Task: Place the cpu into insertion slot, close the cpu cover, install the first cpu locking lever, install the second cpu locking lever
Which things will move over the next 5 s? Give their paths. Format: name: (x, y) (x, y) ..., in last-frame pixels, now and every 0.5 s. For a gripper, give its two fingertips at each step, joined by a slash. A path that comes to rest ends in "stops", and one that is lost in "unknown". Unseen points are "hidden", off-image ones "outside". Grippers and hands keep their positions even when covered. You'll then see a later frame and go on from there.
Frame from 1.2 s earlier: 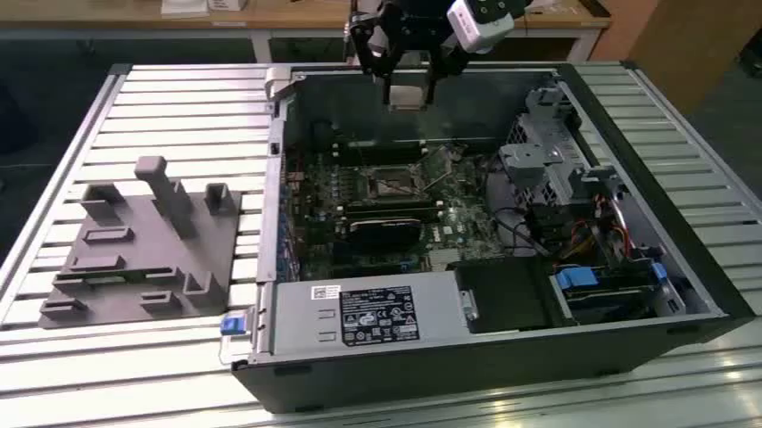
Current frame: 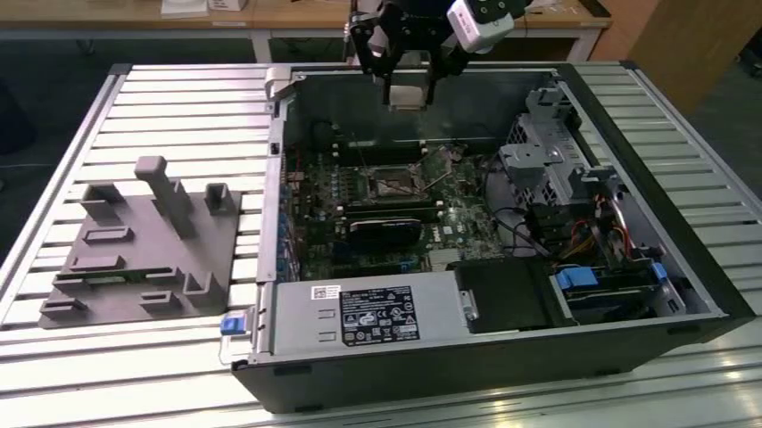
silver CPU chip: (406, 97) (406, 102) (407, 107) (407, 111) (407, 116) (407, 120) (407, 125) (407, 130) (406, 135) (406, 139) (405, 144)
gripper: (423, 109)/(388, 109) (423, 111)/(388, 112) (423, 117)/(388, 117) (423, 121)/(389, 122) (424, 127)/(390, 128) (424, 131)/(391, 132) (424, 135)/(391, 136) (423, 139)/(391, 141) (423, 143)/(390, 145) (422, 147)/(390, 149) (421, 151)/(390, 154)

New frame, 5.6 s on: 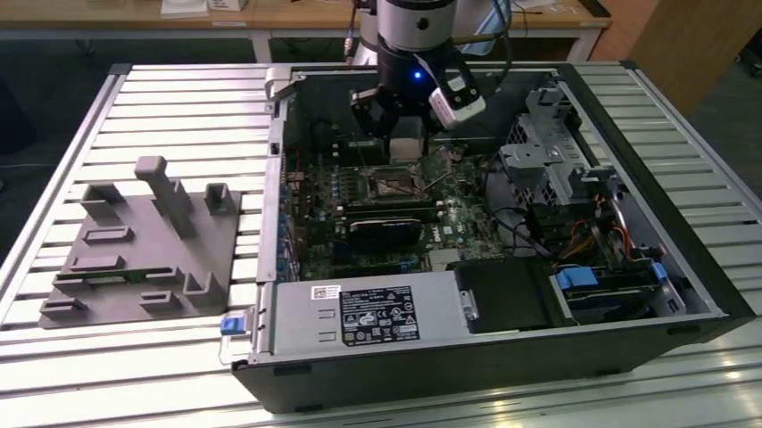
silver CPU chip: (405, 149) (404, 153) (401, 158) (399, 161) stops
gripper: (421, 157)/(390, 159) (420, 161)/(390, 164) (417, 165)/(386, 168) (414, 168)/(384, 171) stops

